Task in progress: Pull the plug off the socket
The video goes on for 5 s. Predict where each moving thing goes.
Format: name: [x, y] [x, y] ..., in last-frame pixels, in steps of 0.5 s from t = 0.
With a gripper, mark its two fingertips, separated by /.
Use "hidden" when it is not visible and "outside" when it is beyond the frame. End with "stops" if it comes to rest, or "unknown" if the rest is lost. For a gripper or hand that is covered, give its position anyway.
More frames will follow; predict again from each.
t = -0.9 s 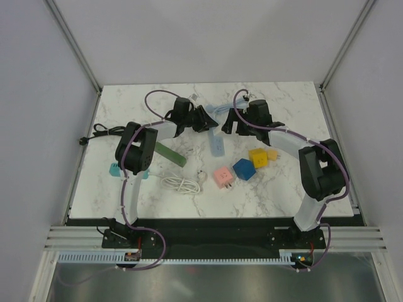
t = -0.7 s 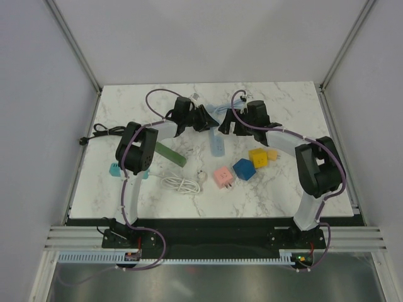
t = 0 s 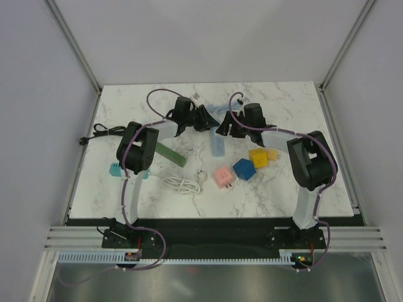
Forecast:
small white plug: [218, 133] [217, 132] [220, 131] [228, 127] [234, 130] [251, 134] [268, 138] [277, 141] [278, 143] stops
robot's left gripper: [216, 127]/[219, 125] [214, 127]/[218, 124] [216, 127]/[219, 125] [216, 128]/[220, 125] [216, 128]/[220, 125] [218, 129]/[222, 127] [218, 130]/[223, 127] [211, 128]/[219, 123] [205, 125]/[213, 121] [205, 125]/[214, 121] [201, 133]/[209, 130]
robot's right gripper: [217, 131]/[228, 132] [216, 130]/[225, 132] [220, 130]/[227, 134] [229, 125]/[237, 130] [236, 128]/[246, 131] [278, 132]/[291, 136] [281, 137]/[293, 143] [276, 136]/[287, 142] [277, 138]/[290, 145] [281, 135]/[297, 144] [279, 129]/[296, 138]

